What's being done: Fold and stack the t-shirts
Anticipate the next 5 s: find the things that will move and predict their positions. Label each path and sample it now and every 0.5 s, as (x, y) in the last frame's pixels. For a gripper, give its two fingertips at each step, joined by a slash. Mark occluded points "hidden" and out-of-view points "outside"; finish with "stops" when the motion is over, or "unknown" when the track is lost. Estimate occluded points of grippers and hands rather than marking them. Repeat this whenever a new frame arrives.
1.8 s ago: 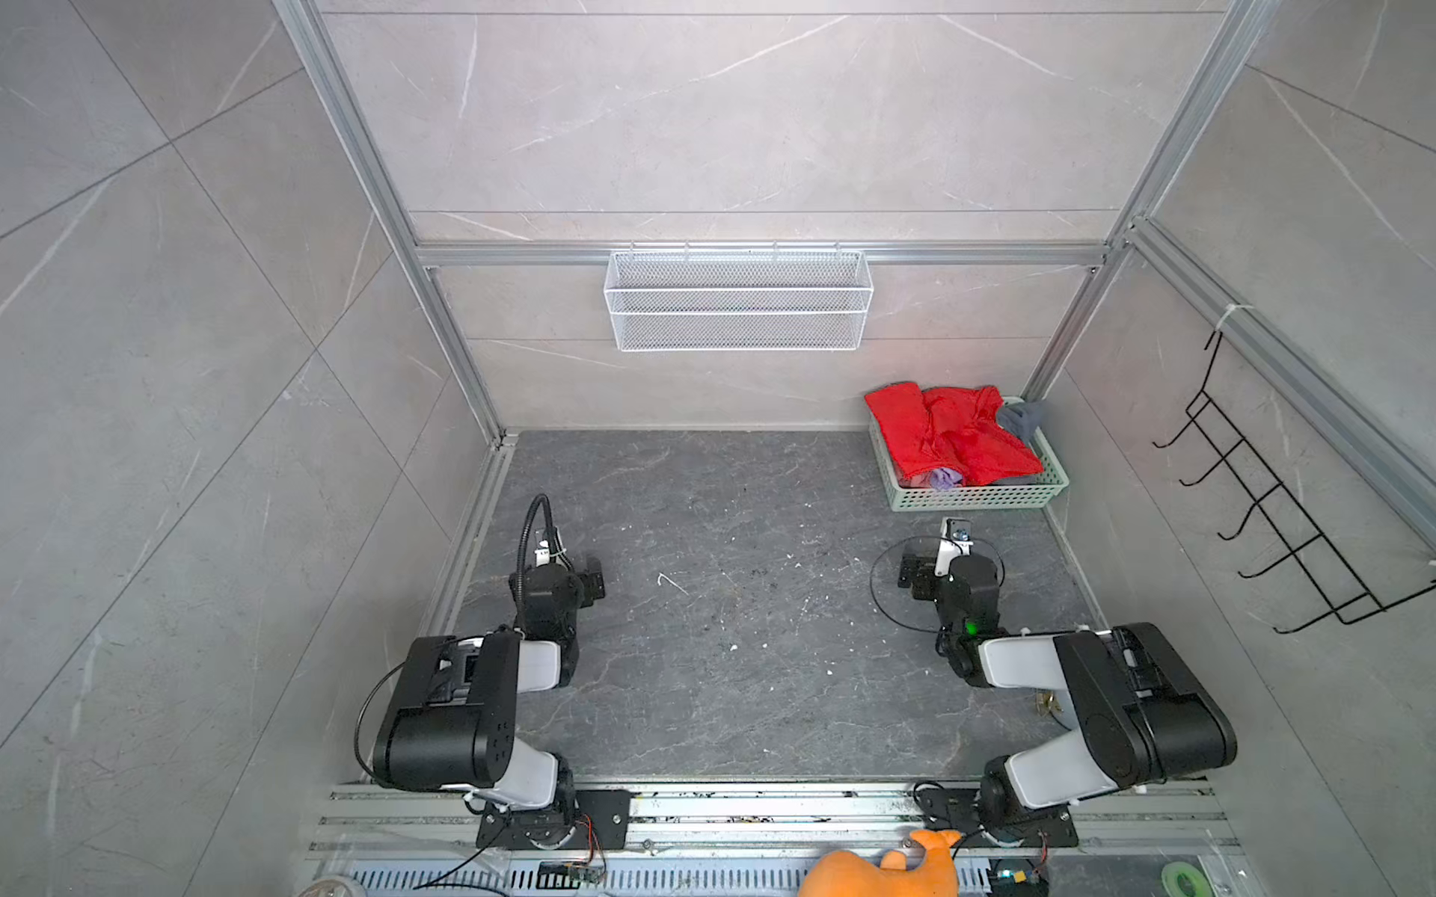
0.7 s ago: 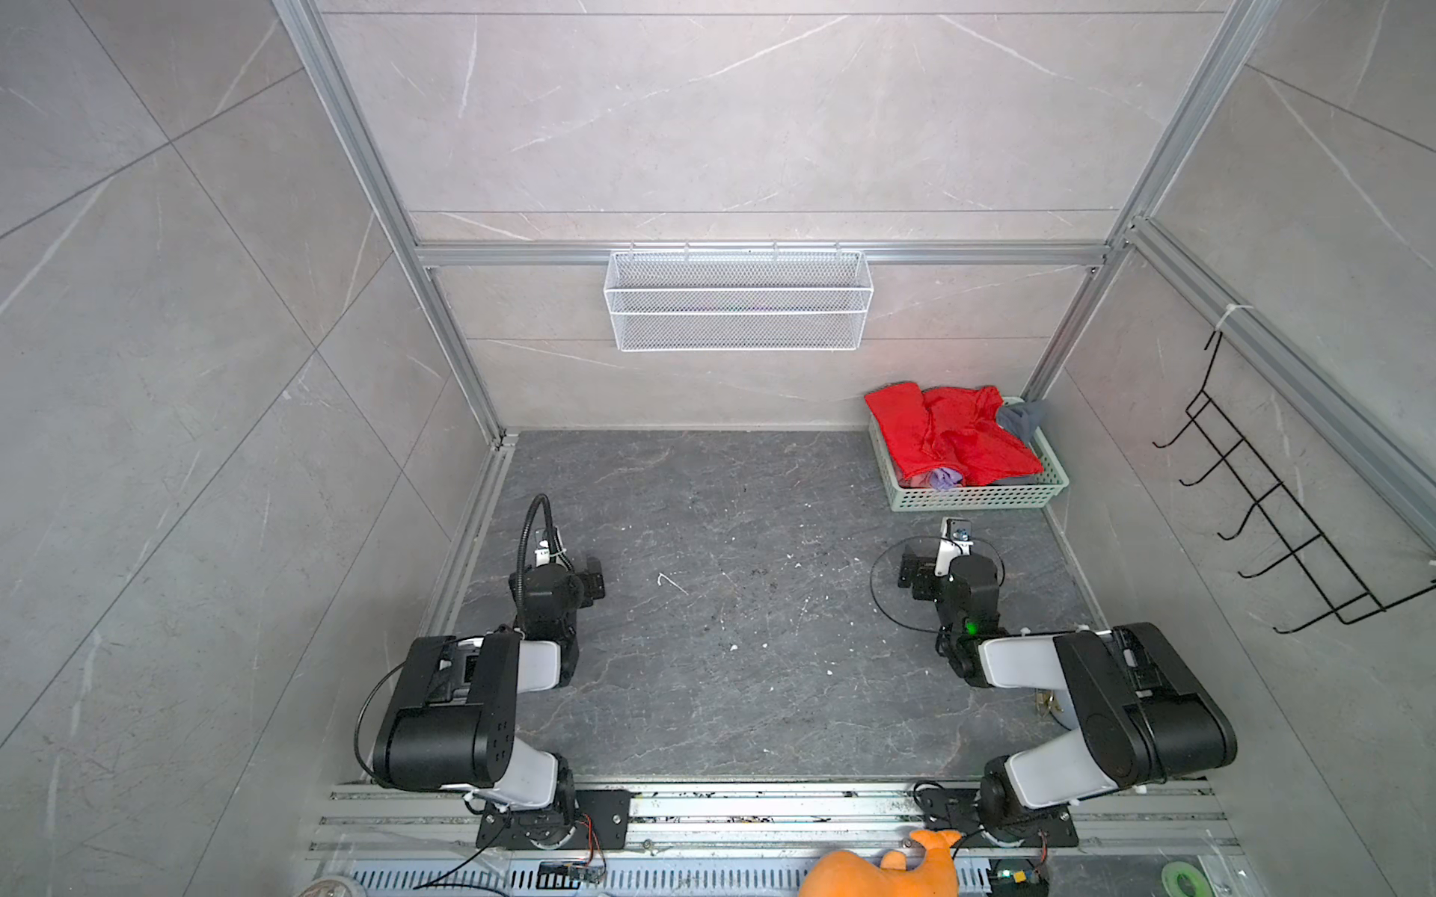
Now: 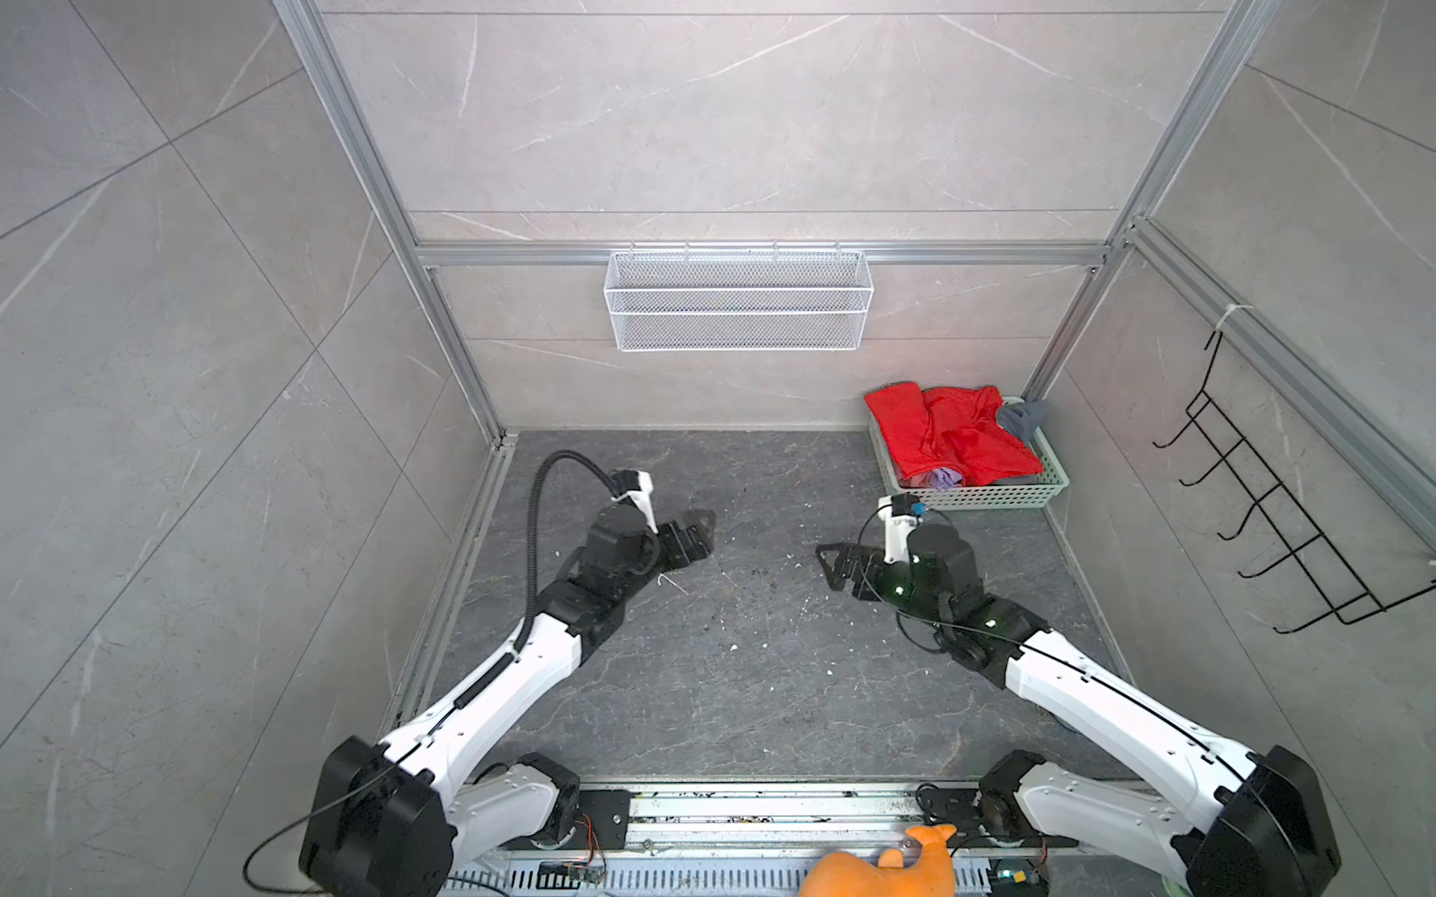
red t-shirt: (947, 433) (947, 433) (947, 433) (947, 433) (945, 432) (939, 429) (929, 439) (928, 442) (888, 462) (811, 516) (767, 567)
left gripper: (705, 514)/(711, 545) (754, 543)/(756, 574) (773, 513)/(774, 542) (792, 484)/(792, 510) (803, 471)/(803, 495) (801, 481)/(801, 505) (798, 482)/(798, 507) (793, 487)/(793, 512) (774, 486)/(774, 511) (741, 507)/(741, 532) (716, 544)/(716, 570)
right gripper: (828, 583)/(819, 547) (803, 601)/(797, 567) (841, 535)/(841, 506) (879, 470)/(885, 445) (908, 426)/(916, 408) (923, 416)/(927, 406) (919, 410)/(924, 401) (921, 406)/(925, 398) (899, 325)/(905, 317) (862, 344)/(868, 338) (840, 451)/(846, 435)

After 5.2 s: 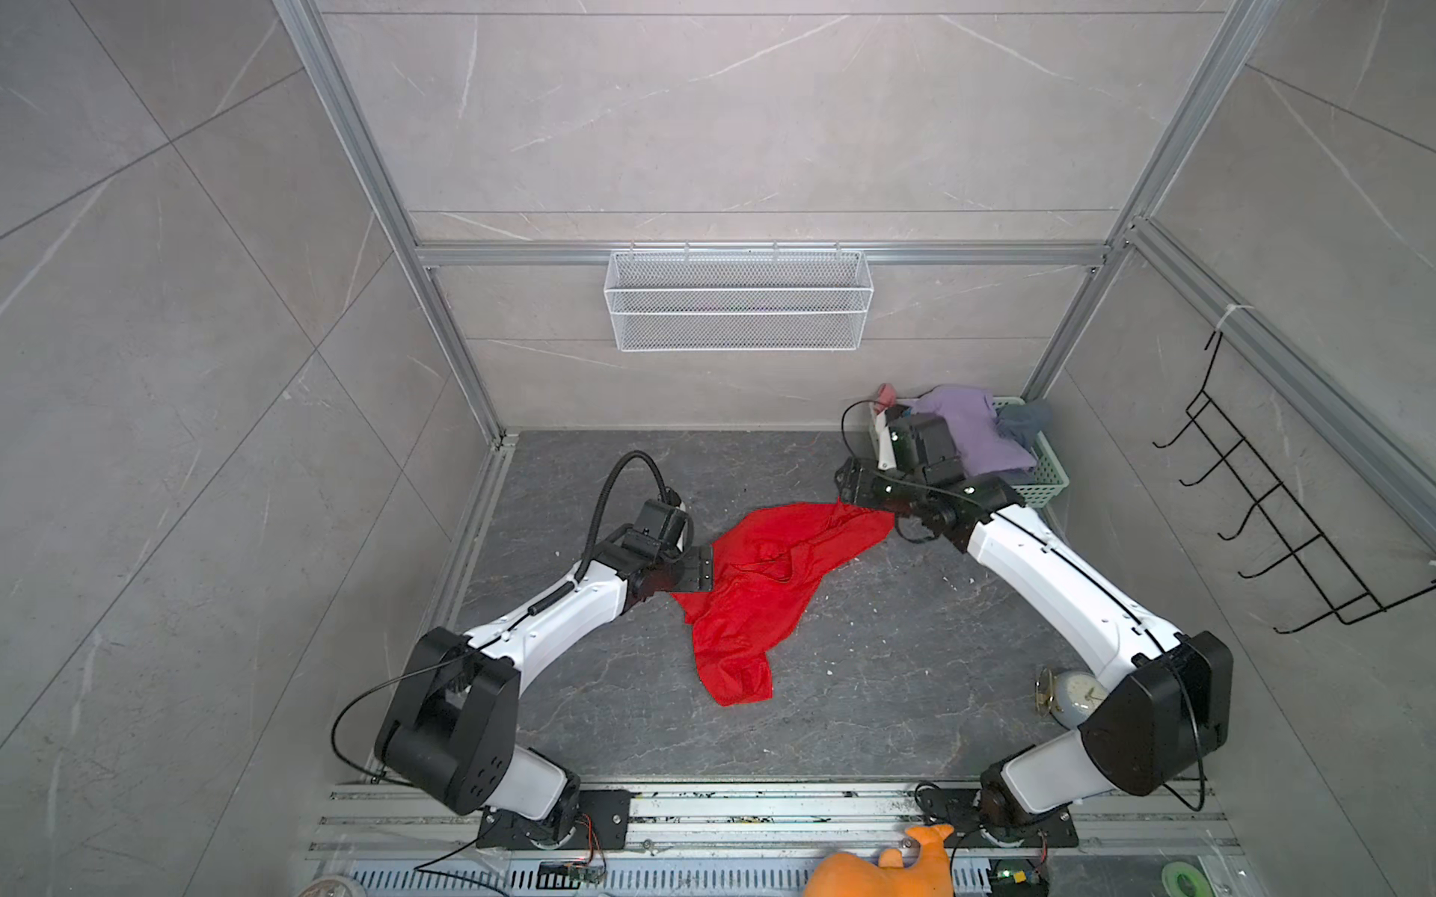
red t-shirt: (767, 581) (772, 574) (772, 574) (772, 574) (774, 572) (771, 557) (764, 540) (754, 531) (738, 546) (725, 558) (725, 558)
left gripper: (711, 558)/(711, 585) (734, 554)/(734, 579) (720, 563)/(717, 584) (691, 578)/(686, 589) (689, 579)/(684, 588) (657, 520)/(658, 529) (603, 476)/(607, 484) (566, 445)/(574, 454) (575, 447)/(587, 467) (586, 459)/(601, 488) (604, 539)/(615, 566)
right gripper: (837, 491)/(844, 466) (776, 565)/(785, 540) (749, 580)/(759, 557) (714, 591)/(721, 569) (728, 586)/(731, 574) (804, 514)/(809, 506) (863, 487)/(869, 479) (896, 468)/(902, 459) (855, 476)/(859, 457) (822, 489)/(824, 461) (843, 538)/(846, 509)

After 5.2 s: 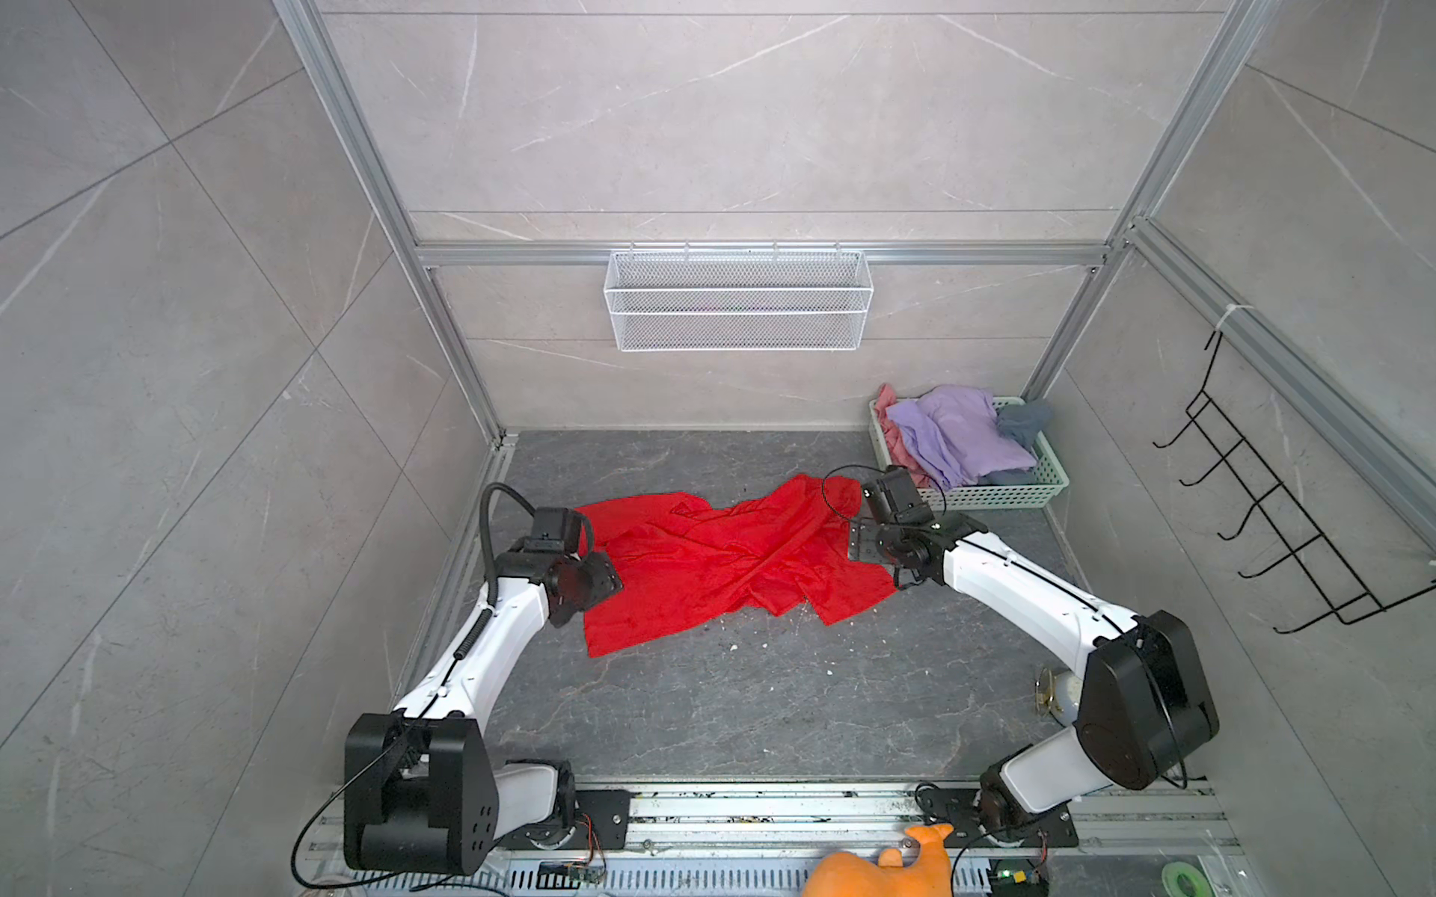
red t-shirt: (725, 558) (725, 558) (725, 558) (723, 558) (728, 551) (780, 523) (833, 518) (788, 510) (751, 425) (724, 502) (731, 547)
left gripper: (610, 565)/(619, 592) (613, 601)/(599, 629) (613, 632)/(583, 658) (600, 642)/(587, 652) (605, 597)/(602, 605) (575, 531)/(579, 539) (542, 465)/(548, 472) (562, 410)/(569, 417) (551, 387)/(557, 394) (561, 522)/(566, 531) (550, 509)/(556, 516)
right gripper: (850, 554)/(853, 525) (855, 558)/(859, 526) (858, 565)/(863, 533) (863, 573)/(867, 558) (869, 539)/(873, 530) (972, 444)/(979, 435) (1049, 321)/(1059, 314) (949, 276)/(958, 269) (955, 299)/(963, 292) (931, 512)/(936, 503) (954, 392)/(963, 386)

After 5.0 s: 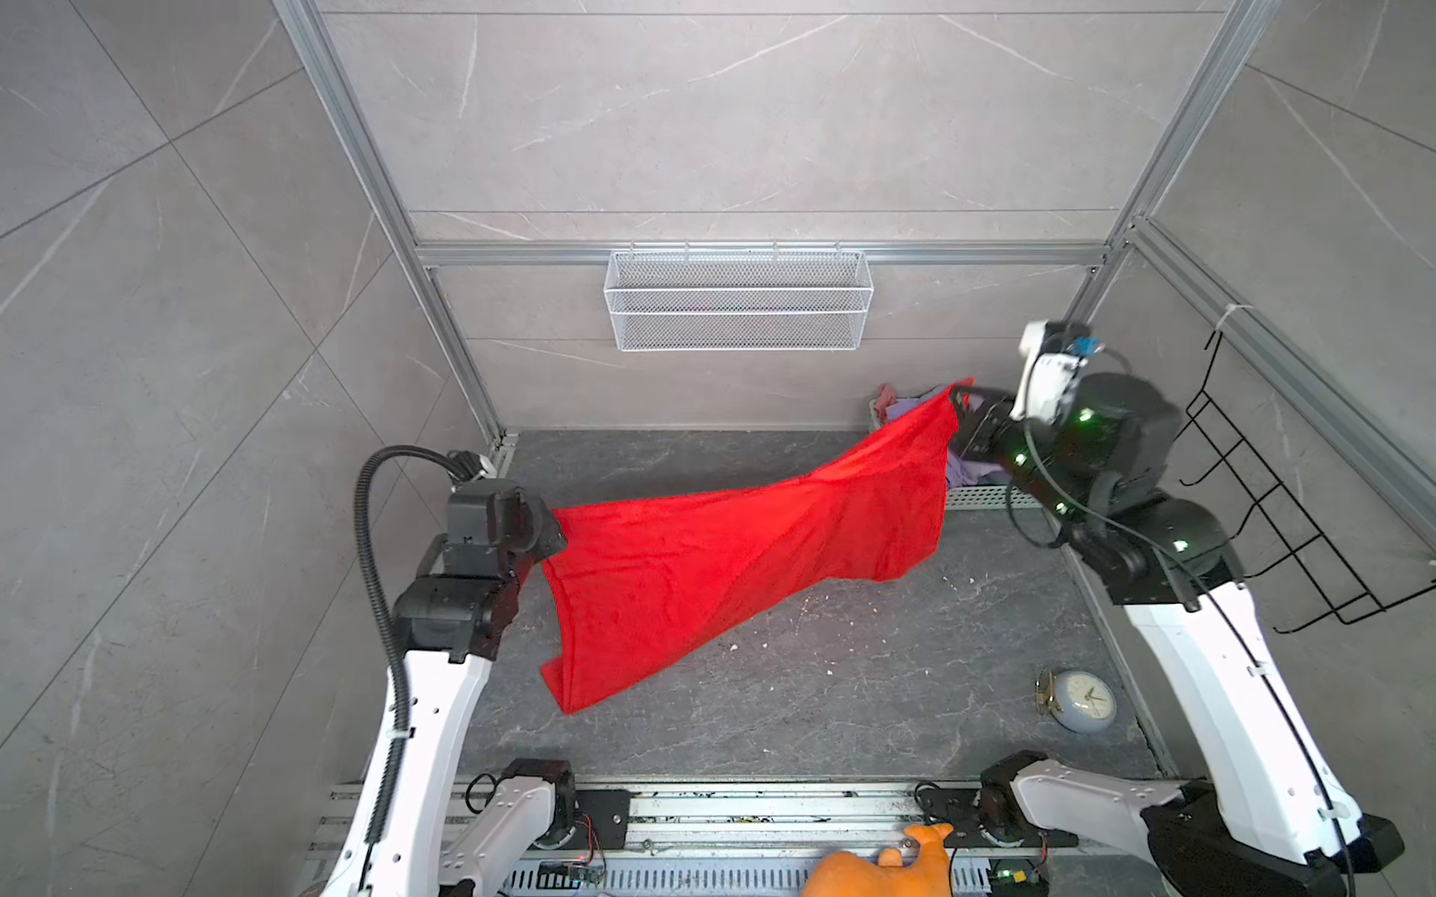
red t-shirt: (731, 547) (801, 482) (784, 502) (747, 523) (750, 520) (753, 516) (754, 516) (754, 516) (741, 531) (725, 551) (716, 563)
left gripper: (550, 509)/(556, 516) (471, 419)/(482, 423) (525, 395)/(534, 401) (570, 423)/(579, 435) (570, 469)/(582, 490) (570, 515)/(585, 545) (631, 497)/(642, 521) (692, 474)/(698, 491) (667, 502)/(672, 517) (634, 529)/(641, 544) (620, 519)/(627, 535)
right gripper: (954, 392)/(963, 386) (1082, 228)/(1095, 219) (967, 224)/(977, 216) (879, 307)/(883, 294) (892, 407)/(894, 385) (906, 507)/(904, 475) (856, 519)/(860, 492) (803, 516)/(813, 497) (806, 532)/(816, 515) (810, 547)/(821, 531) (798, 519)/(809, 504)

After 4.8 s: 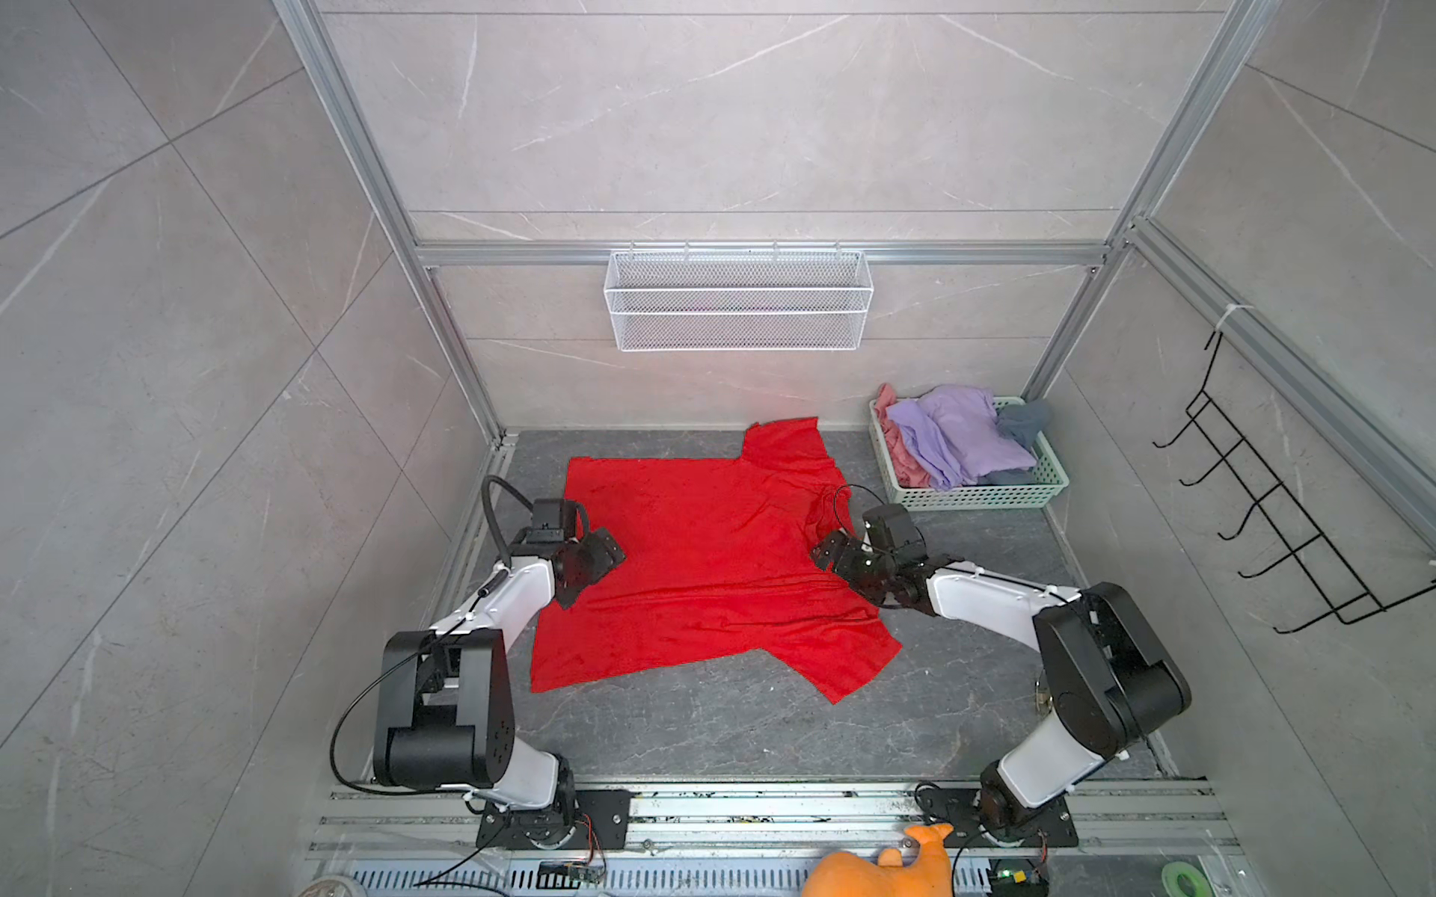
red t-shirt: (716, 563) (716, 563) (716, 563) (718, 581) (725, 608) (725, 608) (725, 612) stops
left gripper: (615, 545)/(622, 561) (628, 480)/(635, 496) (635, 482)/(639, 498) (631, 514)/(636, 528) (624, 532)/(631, 548) (627, 512)/(634, 528) (625, 509)/(631, 524) (619, 529)/(623, 545) (604, 505)/(610, 523) stops
right gripper: (812, 556)/(823, 540) (776, 464)/(788, 449) (763, 484)/(772, 471) (787, 528)/(796, 514) (797, 535)/(807, 522) (779, 511)/(789, 496) (776, 505)/(784, 489) (792, 514)/(799, 500) (794, 471)/(801, 453) (810, 466)/(819, 449) (812, 475)/(821, 460)

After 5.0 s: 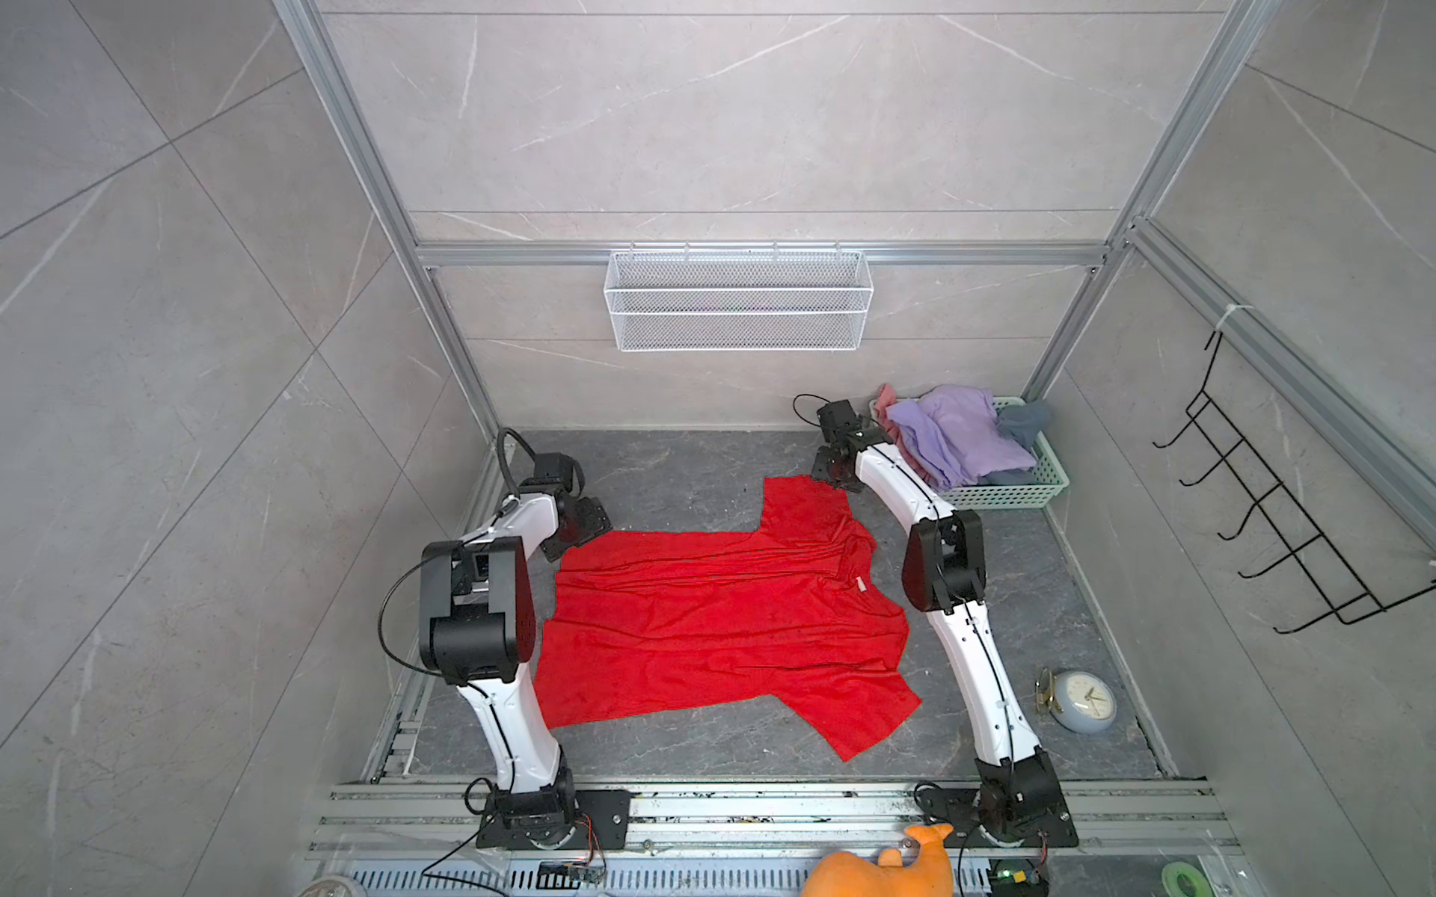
red t-shirt: (727, 621) (727, 621) (727, 619) (728, 615) (729, 608) (727, 585) (728, 569) (733, 588) (738, 608) stops
left gripper: (601, 514)/(608, 529) (580, 502)/(589, 520) (576, 509)/(583, 523) (583, 521)/(587, 528) (583, 512)/(587, 519) (568, 482)/(572, 491) (572, 462)/(577, 472) (572, 498)/(577, 508) (572, 534)/(577, 545) stops
right gripper: (812, 475)/(821, 460) (809, 475)/(816, 466) (809, 469)/(815, 462) (813, 455)/(819, 449) (825, 437)/(829, 430) (855, 390)/(859, 383) (837, 367)/(841, 360) (858, 428)/(861, 420) (880, 489)/(882, 480) (868, 518)/(871, 489) (821, 554)/(823, 527)

